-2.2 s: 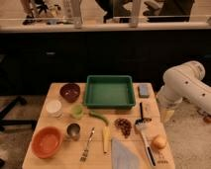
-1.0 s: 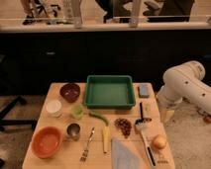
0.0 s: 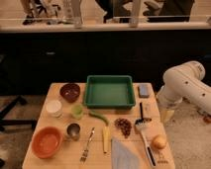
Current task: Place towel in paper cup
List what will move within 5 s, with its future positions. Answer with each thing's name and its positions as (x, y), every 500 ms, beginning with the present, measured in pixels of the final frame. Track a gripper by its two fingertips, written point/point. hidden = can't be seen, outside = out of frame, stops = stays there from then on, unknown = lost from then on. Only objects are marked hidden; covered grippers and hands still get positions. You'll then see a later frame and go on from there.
robot's right gripper: (163, 122)/(157, 98) (158, 126)/(153, 103) (156, 129)/(152, 105) (151, 131)/(150, 108) (147, 134)/(152, 112) (143, 148)/(148, 124) (138, 152)/(144, 126) (137, 152)/(143, 125) (135, 150)/(146, 126) (133, 152)/(147, 130) (125, 155)/(137, 133)

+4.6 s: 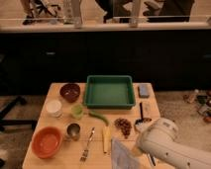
blue-gray towel: (124, 158) (124, 158) (124, 158) (124, 158) (124, 158) (124, 158) (124, 158) (122, 157) (125, 154) (124, 150) (120, 145)
robot's right gripper: (131, 152)/(145, 131) (123, 155)/(135, 133) (116, 159)/(126, 136) (114, 162)/(124, 139) (114, 164)/(124, 141) (114, 165)/(124, 142) (115, 161)/(120, 148) (117, 155)/(118, 153) (119, 154)/(120, 152) (122, 147)/(122, 146) (115, 142)/(115, 140)

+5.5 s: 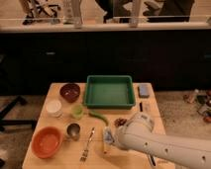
blue-gray towel: (116, 140) (116, 140) (110, 134) (106, 129) (100, 126) (94, 124) (89, 123) (84, 121) (80, 119) (77, 117) (76, 116)
robot's right gripper: (114, 141)/(114, 140) (114, 141)/(114, 139) (107, 135)/(107, 133) (105, 131)/(105, 129) (100, 128)/(100, 126) (94, 126)/(93, 125) (88, 125)/(88, 123) (84, 123)/(83, 122) (77, 121)/(77, 120) (75, 118)/(74, 117) (74, 118)/(74, 117)

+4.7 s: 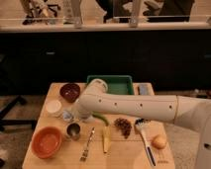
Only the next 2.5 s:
blue-gray towel: (76, 116) (76, 116) (76, 115) (73, 110) (67, 107) (61, 105)
robot's right gripper: (74, 118)/(74, 117) (74, 118)/(74, 117) (74, 116)/(73, 115) (71, 112)/(71, 111) (64, 108)/(63, 107) (59, 106)/(58, 105)

